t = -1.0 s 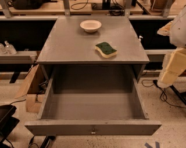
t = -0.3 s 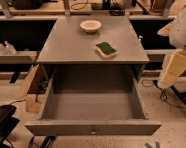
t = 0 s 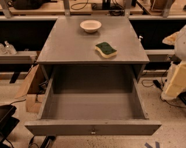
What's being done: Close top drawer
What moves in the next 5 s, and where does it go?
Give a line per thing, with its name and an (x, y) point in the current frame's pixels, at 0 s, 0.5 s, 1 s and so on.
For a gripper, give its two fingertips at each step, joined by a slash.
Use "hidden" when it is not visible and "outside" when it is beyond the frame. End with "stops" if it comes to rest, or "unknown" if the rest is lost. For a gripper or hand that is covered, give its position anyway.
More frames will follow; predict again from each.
gray top drawer: (93, 100) (93, 100) (93, 100) (93, 100) (93, 100) (93, 100) (93, 100) (93, 99) (92, 96) (93, 92) (93, 89)
robot gripper with yellow fingers: (163, 42)/(164, 98) (167, 79)/(167, 116) (170, 118)/(171, 128) (169, 120)/(170, 124) (161, 126)/(162, 130) (149, 134)/(150, 137) (140, 137)/(141, 140) (133, 137)/(133, 140) (128, 131)/(128, 134) (125, 125)/(125, 129) (122, 122)/(123, 125)

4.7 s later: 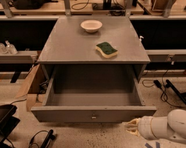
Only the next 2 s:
gray top drawer: (94, 91) (93, 87) (93, 84) (93, 80) (93, 76)
robot gripper with yellow fingers: (125, 125)/(126, 129) (121, 120)/(122, 123) (120, 114)/(120, 117) (119, 108)/(120, 111) (119, 102)/(120, 104)

